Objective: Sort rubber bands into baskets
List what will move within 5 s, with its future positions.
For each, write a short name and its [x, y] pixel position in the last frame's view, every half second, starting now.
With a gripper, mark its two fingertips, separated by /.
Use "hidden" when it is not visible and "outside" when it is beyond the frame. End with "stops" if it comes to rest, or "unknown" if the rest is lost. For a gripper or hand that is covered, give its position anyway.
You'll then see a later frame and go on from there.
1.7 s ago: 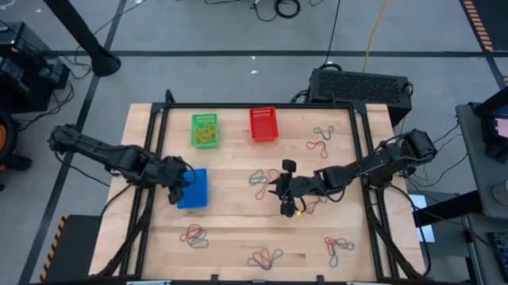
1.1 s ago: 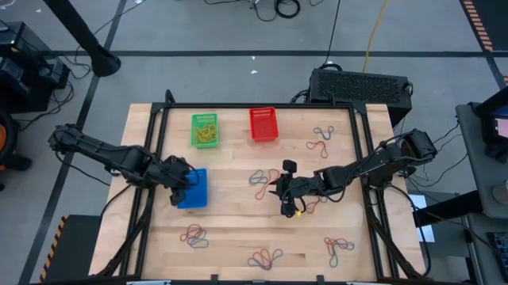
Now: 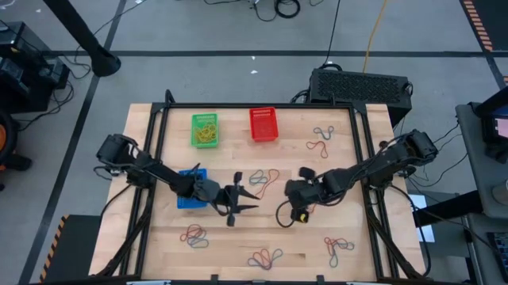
blue-grey rubber band: [341, 253] hidden hidden [341, 253] [341, 253] [331, 246] [286, 218] [284, 208] [282, 201] [275, 199] [231, 192]
robot's left gripper: [260, 200]/[258, 207] [258, 202]/[257, 209] [258, 202]/[257, 209] [258, 202]/[257, 209] [258, 202]/[257, 209] [259, 205]/[257, 212] [273, 206]/[271, 212] [282, 200]/[281, 206] [282, 200]/[282, 200] [275, 199]/[275, 199] [230, 192]/[230, 192]
robot's right gripper: [290, 199]/[291, 194] [327, 231]/[329, 225] [343, 249]/[343, 243] [341, 247]/[341, 240] [343, 246]/[343, 245] [328, 236]/[328, 236] [285, 209]/[285, 209] [279, 197]/[279, 197] [279, 196]/[279, 196] [282, 199]/[282, 193] [284, 199]/[283, 192]

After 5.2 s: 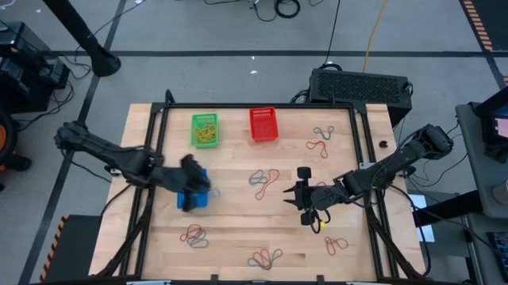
blue-grey rubber band: [214, 192] [191, 188] stops
blue-grey rubber band: [323, 132] [323, 132] [323, 132] [323, 132] [323, 132] [323, 132] hidden hidden hidden hidden [270, 171]
robot's left gripper: [212, 186]/[212, 186] [189, 178]/[189, 178] [187, 186]/[188, 187] [187, 184]/[189, 189] [240, 178]/[240, 184] [262, 186]/[262, 191] [262, 187]/[261, 192] [260, 188]/[260, 194] [260, 188]/[260, 194] [260, 188]/[260, 194] [270, 186]/[270, 191]
robot's right gripper: [284, 199]/[283, 192] [284, 199]/[283, 192] [284, 199]/[283, 192] [284, 199]/[283, 192] [283, 197]/[283, 190] [295, 166]/[297, 160] [316, 129]/[320, 127] [320, 136]/[324, 133] [323, 134]/[323, 134] [310, 134]/[310, 134] [276, 162]/[276, 162]

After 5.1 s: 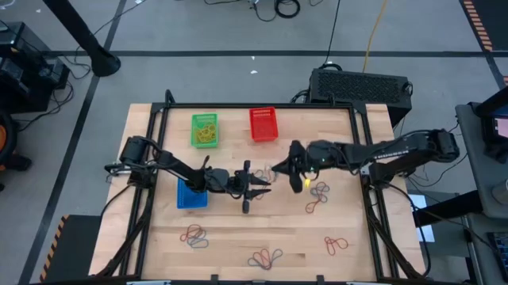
blue-grey rubber band: [270, 171] [261, 187] [260, 188] [264, 189] [242, 190] [215, 190] [198, 191] [196, 192] stops
robot's left gripper: [271, 185]/[271, 190] [271, 185]/[271, 190] [271, 188]/[271, 192] [271, 191]/[271, 191] [246, 193]/[246, 193] [198, 184]/[198, 184] [192, 187]/[192, 188] [193, 184]/[195, 189] [200, 181]/[202, 186] [238, 182]/[238, 188] [250, 186]/[249, 192]
robot's right gripper: [272, 168]/[272, 168] [264, 187]/[264, 187] [263, 184]/[263, 184] [266, 187]/[266, 185] [271, 193]/[271, 188] [269, 198]/[269, 193] [269, 199]/[269, 193] [269, 199]/[269, 193] [284, 204]/[284, 200] [311, 189]/[313, 185] [313, 192]/[316, 189]

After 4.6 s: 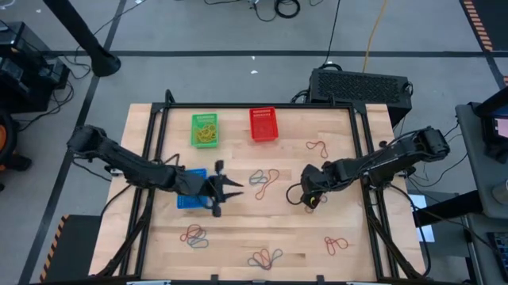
blue-grey rubber band: [320, 192] hidden hidden hidden [277, 203] [275, 203] [274, 203] [275, 203] [272, 203] hidden hidden
robot's left gripper: [243, 186]/[243, 192] [250, 186]/[250, 192] [251, 185]/[251, 191] [261, 195]/[259, 201] [272, 196]/[271, 201] [274, 198]/[272, 205] [281, 196]/[277, 211] [281, 200]/[279, 206] [279, 203]/[279, 203] [243, 190]/[243, 190] [192, 182]/[193, 182]
robot's right gripper: [310, 190]/[312, 186] [313, 193]/[316, 189] [313, 190]/[313, 190] [300, 186]/[300, 186] [280, 197]/[280, 197] [278, 198]/[278, 198] [275, 199]/[275, 199] [276, 199]/[276, 199] [276, 198]/[276, 195] [278, 197]/[278, 191] [272, 198]/[272, 191]

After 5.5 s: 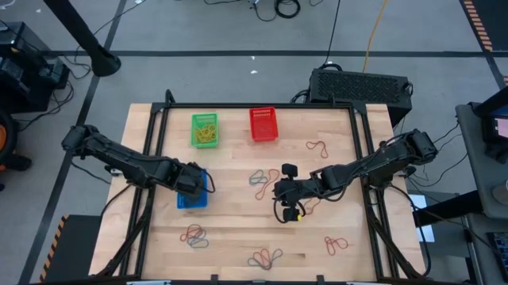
robot's left gripper: [189, 184]/[191, 186] [187, 185]/[189, 190] [190, 183]/[192, 188] [211, 216]/[210, 222] [202, 239]/[201, 245] [195, 245]/[195, 250] [187, 244]/[187, 249] [190, 240]/[191, 246] [194, 241]/[194, 247] [193, 238]/[193, 244] [192, 243]/[192, 243]

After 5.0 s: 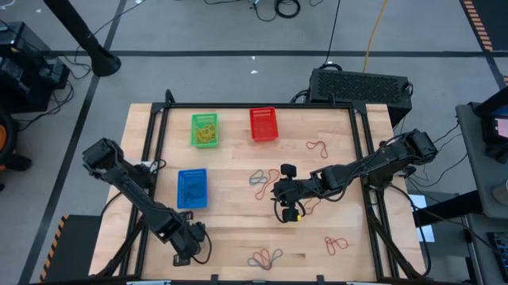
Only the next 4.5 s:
blue-grey rubber band: hidden [206, 228] [197, 198] [194, 191] [193, 191] [193, 191] hidden hidden [193, 191] [193, 191]
robot's left gripper: [192, 243]/[192, 243] [205, 226]/[205, 226] [197, 195]/[197, 195] [187, 184]/[187, 184] [186, 182]/[186, 185] [187, 180]/[189, 185] [223, 185]/[224, 190] [247, 184]/[248, 189] [259, 165]/[260, 169] [261, 176]/[261, 181]
robot's right gripper: [271, 199]/[271, 192] [271, 199]/[271, 192] [272, 199]/[272, 192] [272, 199]/[272, 192] [272, 199]/[272, 192] [272, 199]/[272, 192] [277, 203]/[277, 197] [279, 212]/[280, 206] [282, 198]/[283, 192] [282, 195]/[282, 189]

